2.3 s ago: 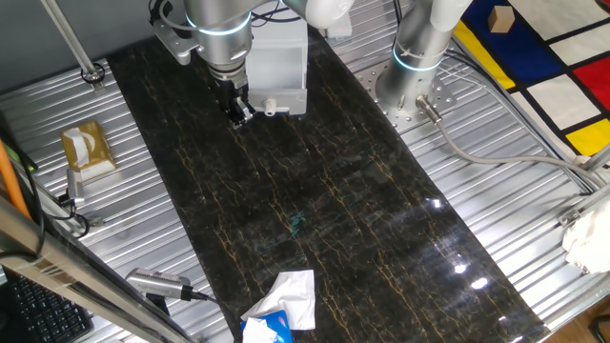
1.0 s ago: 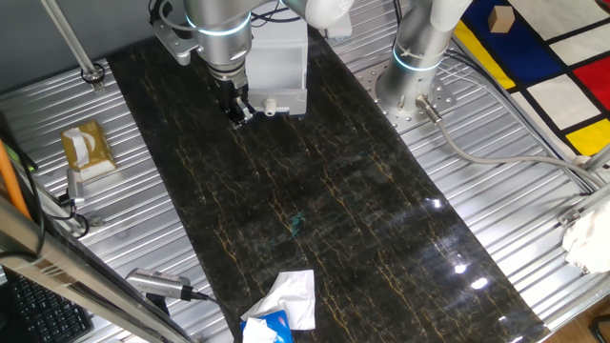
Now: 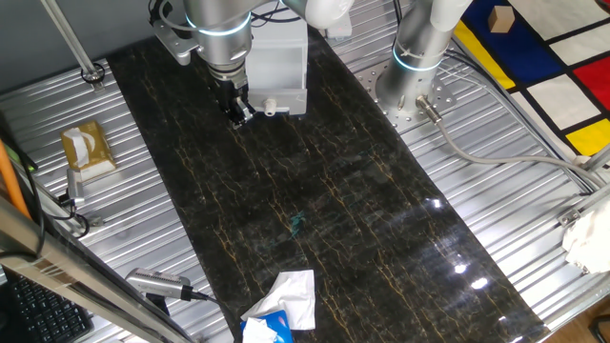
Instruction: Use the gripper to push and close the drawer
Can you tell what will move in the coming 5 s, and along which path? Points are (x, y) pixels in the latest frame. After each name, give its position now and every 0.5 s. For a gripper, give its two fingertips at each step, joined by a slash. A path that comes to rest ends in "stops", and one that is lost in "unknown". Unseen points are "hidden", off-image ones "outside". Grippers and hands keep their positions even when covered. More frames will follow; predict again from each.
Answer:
gripper: (236, 126)/(236, 126) (236, 125)/(236, 125) (237, 132)/(237, 132) (237, 141)/(237, 141) (235, 134)/(235, 134) (236, 125)/(236, 125) (240, 113)/(240, 113) (242, 106)/(242, 106) (245, 99)/(245, 99) (247, 99)/(247, 99) (249, 96)/(249, 96)

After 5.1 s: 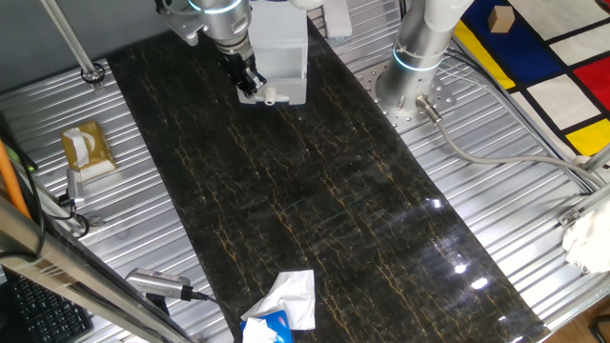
translucent plastic drawer with white knob: (274, 69) (274, 65) (275, 59) (275, 56) stops
gripper: (249, 96)/(249, 96) (252, 89)/(252, 89) (255, 84)/(255, 84) (258, 80)/(258, 80) (258, 82)/(258, 82) (258, 81)/(258, 81) (256, 81)/(256, 81) stops

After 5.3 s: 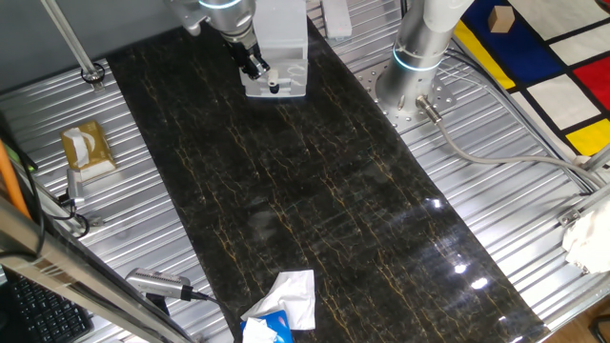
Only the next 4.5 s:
translucent plastic drawer with white knob: (275, 51) (275, 51) (275, 51) (275, 50) (275, 46) (275, 42) stops
gripper: (254, 77)/(254, 77) (254, 77)/(254, 77) (253, 78)/(253, 78) (253, 75)/(253, 75) (255, 70)/(255, 70) (256, 66)/(256, 66) stops

